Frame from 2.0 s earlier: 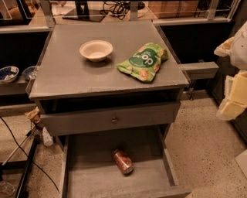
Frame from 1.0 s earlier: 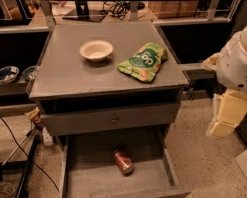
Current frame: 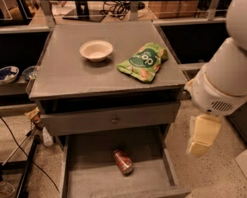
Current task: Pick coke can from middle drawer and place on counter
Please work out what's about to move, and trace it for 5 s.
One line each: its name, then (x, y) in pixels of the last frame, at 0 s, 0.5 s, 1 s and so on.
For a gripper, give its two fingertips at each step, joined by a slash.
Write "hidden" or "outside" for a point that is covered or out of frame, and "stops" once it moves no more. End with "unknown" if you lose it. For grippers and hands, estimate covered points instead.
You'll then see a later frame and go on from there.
robot gripper with yellow fingers: (190, 153)/(185, 87) (187, 157)/(181, 93) (181, 162)/(177, 99) (175, 165)/(176, 109) (171, 165)/(174, 114) (168, 166)/(172, 116) (164, 168)/(170, 118) (155, 170)/(162, 123) (150, 171)/(157, 126) (145, 172)/(151, 128) (143, 172)/(150, 130)

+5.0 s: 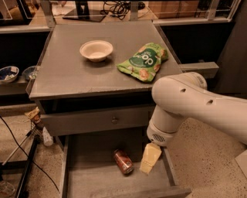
robot gripper with yellow fingers: (143, 172)/(150, 130) (136, 171)/(143, 130) (133, 171)/(140, 131) (133, 175)/(140, 136) (131, 176)/(140, 138) (129, 175)/(138, 139) (128, 175)/(137, 140) (126, 173)/(136, 139) (125, 172)/(136, 138) (123, 172)/(134, 140) (121, 171)/(131, 140)

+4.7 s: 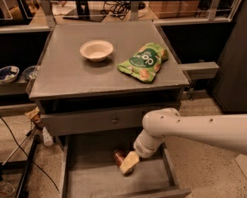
robot gripper with yellow fingers: (122, 172)/(132, 140) (120, 171)/(131, 140) (118, 170)/(129, 140) (116, 169)/(127, 140) (115, 169)/(127, 141) (114, 169)/(126, 142) (112, 169)/(124, 142) (109, 167)/(122, 141) (107, 166)/(120, 142) (105, 166)/(118, 142) (107, 166)/(118, 147)

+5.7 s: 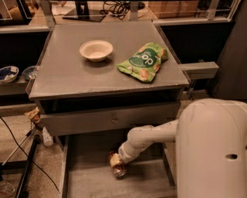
red coke can: (117, 164) (117, 164) (115, 165) (110, 170) (99, 182) (101, 181) stops
robot gripper with yellow fingers: (112, 165)/(118, 156) (112, 165)/(118, 156) (111, 166)/(118, 157) (112, 165)/(118, 158) (118, 162)/(119, 160) (117, 162)/(118, 160) (113, 163)/(119, 153) (107, 165)/(119, 144) (104, 166)/(119, 140) (103, 166)/(118, 140) (101, 167)/(117, 142)

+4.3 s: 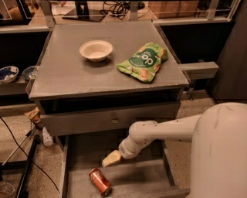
robot gripper with yellow fingers: (103, 166)/(118, 139) (102, 167)/(117, 141) (100, 170)/(115, 144) (97, 173)/(112, 147) (94, 177)/(108, 152) (91, 181)/(105, 157) (90, 183)/(104, 159) (89, 184)/(103, 160) (89, 183)/(103, 157) (87, 182)/(102, 156) (85, 184)/(100, 159)

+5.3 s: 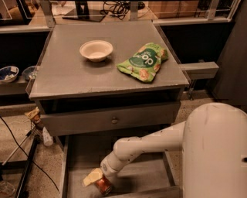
red coke can: (101, 182) (101, 182) (101, 182) (101, 182) (101, 182) (97, 184) (96, 184) (95, 185) (95, 182) (96, 179) (97, 176)
robot gripper with yellow fingers: (84, 185)/(99, 160) (83, 186)/(98, 162) (81, 190)/(96, 168) (82, 190)/(96, 169) (82, 190)/(96, 169) (88, 188)/(97, 175) (91, 187)/(97, 178) (90, 188)/(97, 178) (90, 185)/(97, 175) (91, 182)/(98, 172) (92, 179)/(99, 170)

